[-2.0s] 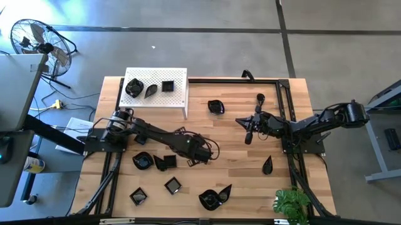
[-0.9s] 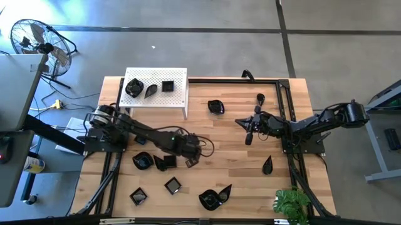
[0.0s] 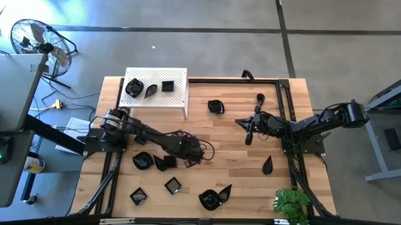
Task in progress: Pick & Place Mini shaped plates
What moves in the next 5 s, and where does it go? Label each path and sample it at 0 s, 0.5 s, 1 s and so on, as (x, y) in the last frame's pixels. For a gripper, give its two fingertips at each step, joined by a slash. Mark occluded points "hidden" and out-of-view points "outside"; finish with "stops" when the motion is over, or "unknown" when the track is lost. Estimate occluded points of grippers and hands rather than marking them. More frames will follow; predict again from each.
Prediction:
robot's left gripper: (187, 144)/(189, 149) (186, 144)/(187, 146) (187, 144)/(187, 144) (188, 136)/(188, 136) (181, 118)/(181, 118) (171, 99)/(171, 99) (168, 91)/(168, 91) (168, 90)/(168, 90) stops

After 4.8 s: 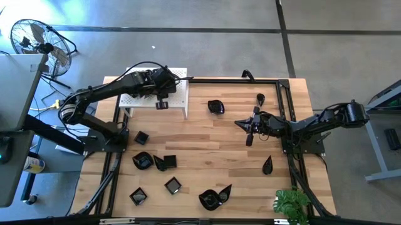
black square mini plate: (170, 161) (170, 161) (170, 161) (170, 161) (170, 161) (170, 161) (170, 161) (170, 161) (166, 159) (169, 150) (171, 140)
robot's left gripper: (168, 88)/(168, 91) (167, 86)/(168, 91) (165, 88)/(165, 89) (167, 88)/(167, 88) (177, 105)/(177, 105) (174, 134)/(174, 134) (172, 152)/(173, 156) (168, 154)/(169, 158) (166, 151)/(166, 151) (173, 133)/(173, 133) (176, 129)/(176, 131)

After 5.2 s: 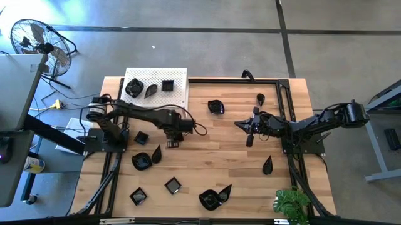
robot's left gripper: (173, 129)/(173, 132) (182, 140)/(182, 144) (176, 138)/(177, 145) (179, 139)/(180, 142) (179, 139)/(180, 142) (179, 141)/(180, 143) (180, 142)/(180, 142) (183, 129)/(183, 129) (177, 107)/(177, 107) (174, 93)/(174, 93) (170, 89)/(170, 89)

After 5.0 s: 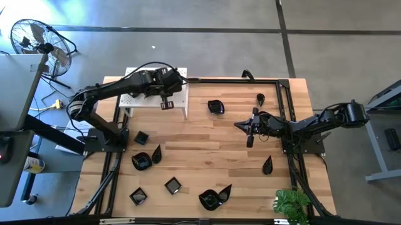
robot's left gripper: (170, 89)/(170, 89) (171, 88)/(171, 88) (170, 88)/(170, 88) (169, 88)/(169, 88) (168, 87)/(168, 89) (170, 83)/(171, 89) (167, 82)/(167, 82) (165, 98)/(165, 98) (167, 136)/(167, 136) (163, 141)/(163, 145) (162, 147)/(159, 151)

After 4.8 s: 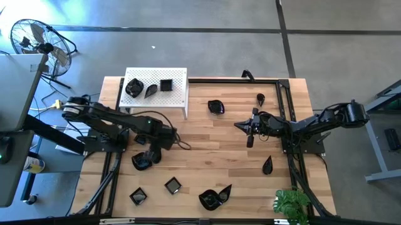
black teardrop mini plate: (157, 155) (157, 155) (157, 155) (158, 155) (159, 155) (160, 154) (160, 154) (161, 154) (162, 152) (164, 145) (161, 142)
robot's left gripper: (162, 146)/(160, 150) (164, 147)/(161, 151) (162, 150)/(158, 152) (162, 150)/(161, 151) (162, 149)/(162, 150) (167, 149)/(167, 149) (168, 152)/(164, 155) (166, 154)/(165, 155) (170, 153)/(170, 153) (171, 143)/(171, 143) (162, 137)/(162, 137)

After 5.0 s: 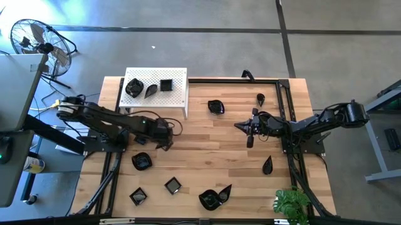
black teardrop mini plate: (161, 142) (163, 141) (162, 141) (162, 141) (162, 141) (162, 140) (162, 140) (162, 138) (161, 133) (160, 128) (156, 111)
robot's left gripper: (162, 137)/(162, 137) (161, 137)/(161, 137) (160, 134)/(162, 136) (168, 138)/(170, 140) (166, 141)/(167, 142) (168, 141)/(170, 143) (168, 140)/(170, 141) (168, 141)/(170, 143) (171, 141)/(171, 141) (165, 126)/(165, 126) (153, 100)/(153, 100)

